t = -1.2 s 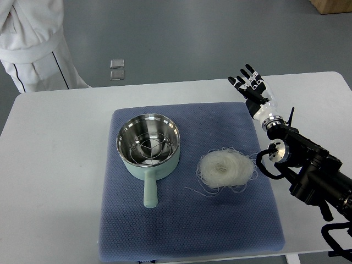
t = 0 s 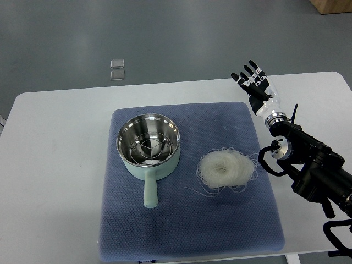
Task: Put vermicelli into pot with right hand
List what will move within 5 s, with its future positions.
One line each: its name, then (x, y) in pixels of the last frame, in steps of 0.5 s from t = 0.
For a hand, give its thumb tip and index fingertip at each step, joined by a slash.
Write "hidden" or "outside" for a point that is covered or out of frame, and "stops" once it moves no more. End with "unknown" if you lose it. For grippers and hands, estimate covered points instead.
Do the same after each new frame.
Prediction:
white vermicelli bundle: (226, 169) (226, 169) (226, 169) (226, 169) (226, 169) (226, 169) (224, 168) (222, 154) (212, 116) (177, 109) (140, 125)
black and white robot hand: (232, 75)/(240, 73) (235, 75)/(245, 68) (240, 87)/(244, 71) (247, 143)/(216, 107) (241, 166)/(208, 134) (236, 184)/(202, 154) (234, 181)/(207, 152) (232, 160)/(211, 140) (224, 121)/(204, 102) (189, 113)/(168, 93) (150, 128)/(129, 108)

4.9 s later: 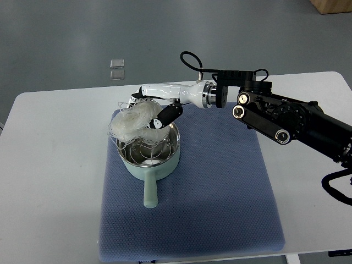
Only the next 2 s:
white vermicelli bundle: (138, 123) (145, 131) (150, 142) stops
black and white robot hand: (149, 126)/(128, 106) (155, 136)/(131, 117) (156, 129)/(130, 97) (185, 92)/(180, 76) (202, 69)/(211, 63)

